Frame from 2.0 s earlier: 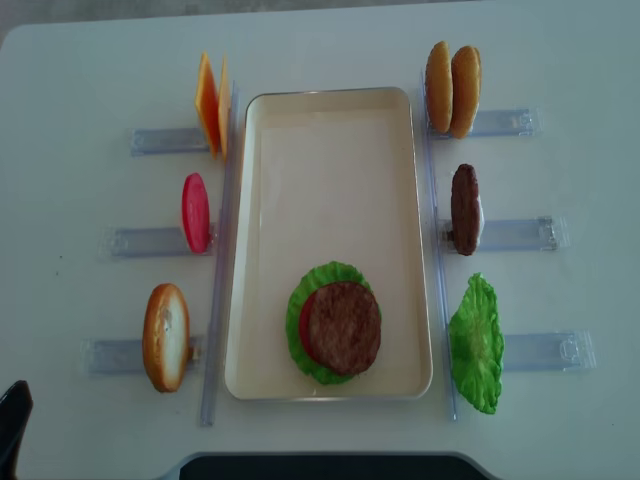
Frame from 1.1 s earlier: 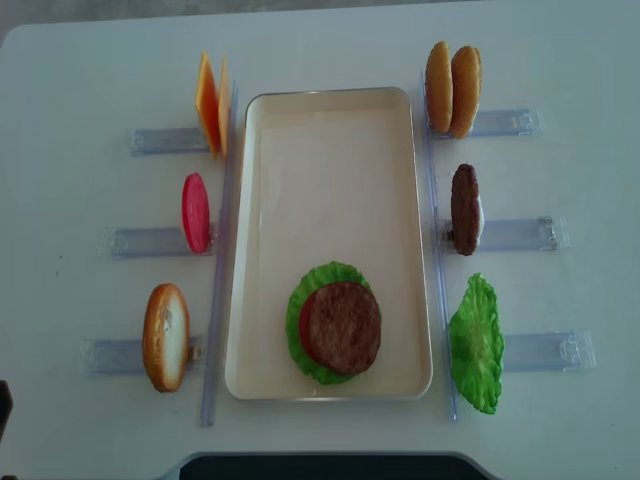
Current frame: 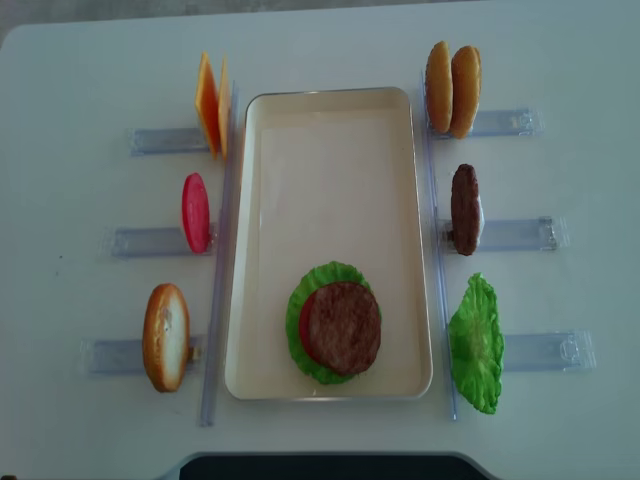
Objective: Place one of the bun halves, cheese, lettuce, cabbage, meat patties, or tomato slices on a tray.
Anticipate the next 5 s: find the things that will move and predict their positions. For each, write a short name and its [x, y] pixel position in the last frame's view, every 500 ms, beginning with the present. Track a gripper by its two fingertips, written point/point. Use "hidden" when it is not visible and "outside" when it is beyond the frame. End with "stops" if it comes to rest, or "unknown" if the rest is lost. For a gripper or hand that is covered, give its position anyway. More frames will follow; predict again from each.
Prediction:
black robot gripper: outside [0, 390]/[19, 381] [0, 395]/[21, 387] outside outside [0, 75]/[16, 65] [0, 44]/[32, 34] [33, 47]/[99, 39] [117, 74]/[177, 63] [167, 77]/[219, 63] [185, 79]/[234, 63]

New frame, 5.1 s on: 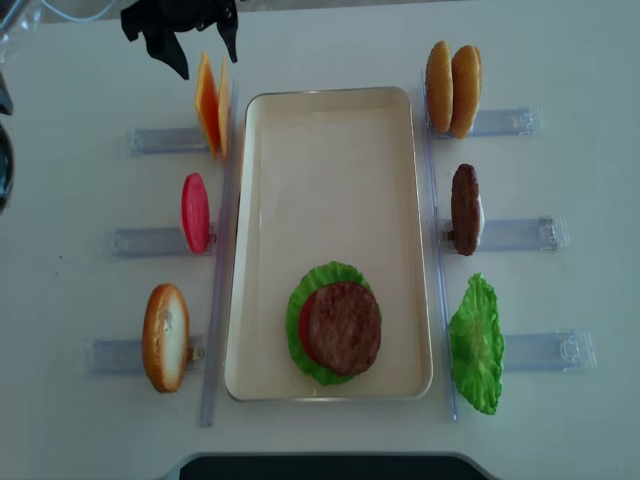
orange cheese slice: [223, 107] [223, 107] [223, 107] [223, 107] [223, 107] [223, 107] [227, 109] [227, 111] [222, 109] [220, 108] [228, 68]
black robot gripper: [187, 79]/[235, 63] [193, 92]/[241, 76] [199, 100]/[246, 84] [210, 94]/[255, 74] [207, 94]/[252, 76] [212, 107]/[254, 92] [222, 104]/[242, 96] [228, 104]/[235, 101] [221, 107]/[233, 102] [215, 106]/[230, 102] [223, 61]/[230, 59]

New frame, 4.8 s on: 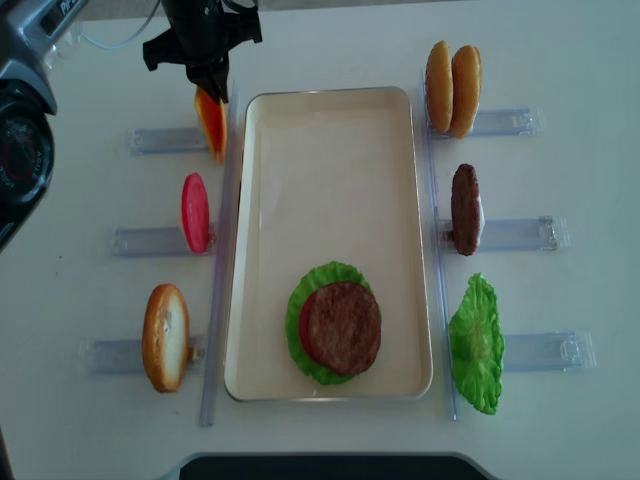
orange cheese slice: [220, 108] [236, 25] [249, 12] [190, 73] [146, 123] [126, 156] [221, 170] [282, 149] [304, 214] [321, 263] [329, 277]
black robot gripper: [219, 104]/[226, 102] [227, 15]/[234, 12] [235, 4]/[242, 0] [176, 70]/[183, 66] [133, 124]/[139, 119] [112, 159]/[118, 153] [201, 170]/[207, 164] [256, 150]/[263, 144] [280, 216]/[287, 210] [298, 265]/[304, 259] [307, 277]/[314, 272]

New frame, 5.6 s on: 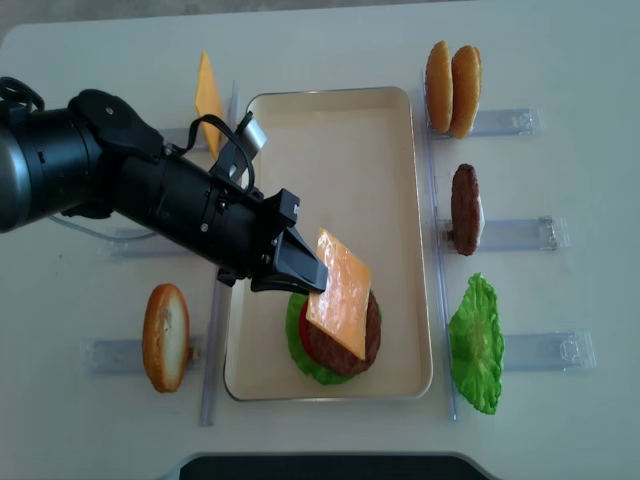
orange cheese slice: [339, 293] [338, 292] [339, 295] [334, 304] [329, 315] [326, 318] [320, 326] stops
black robot gripper: [319, 292]/[325, 287] [317, 292]/[324, 287] [318, 294]/[325, 289] [315, 302]/[321, 297] [305, 314]/[312, 309] [297, 320]/[309, 313] [278, 335]/[303, 322] [274, 331]/[304, 317] [261, 265]/[293, 256] [195, 145]/[233, 137] [115, 99]/[155, 92]

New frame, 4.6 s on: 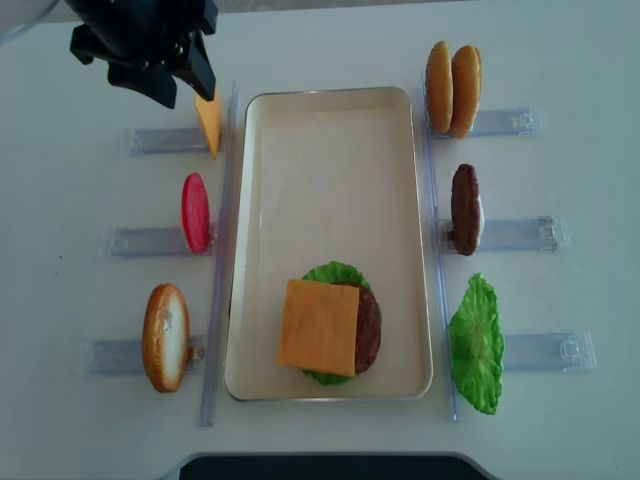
black robot gripper: [172, 107]/[211, 99] [93, 96]/[133, 90] [29, 99]/[67, 91] [1, 67]/[4, 57] outside outside outside outside outside [0, 397]/[35, 391] [0, 392]/[29, 385]

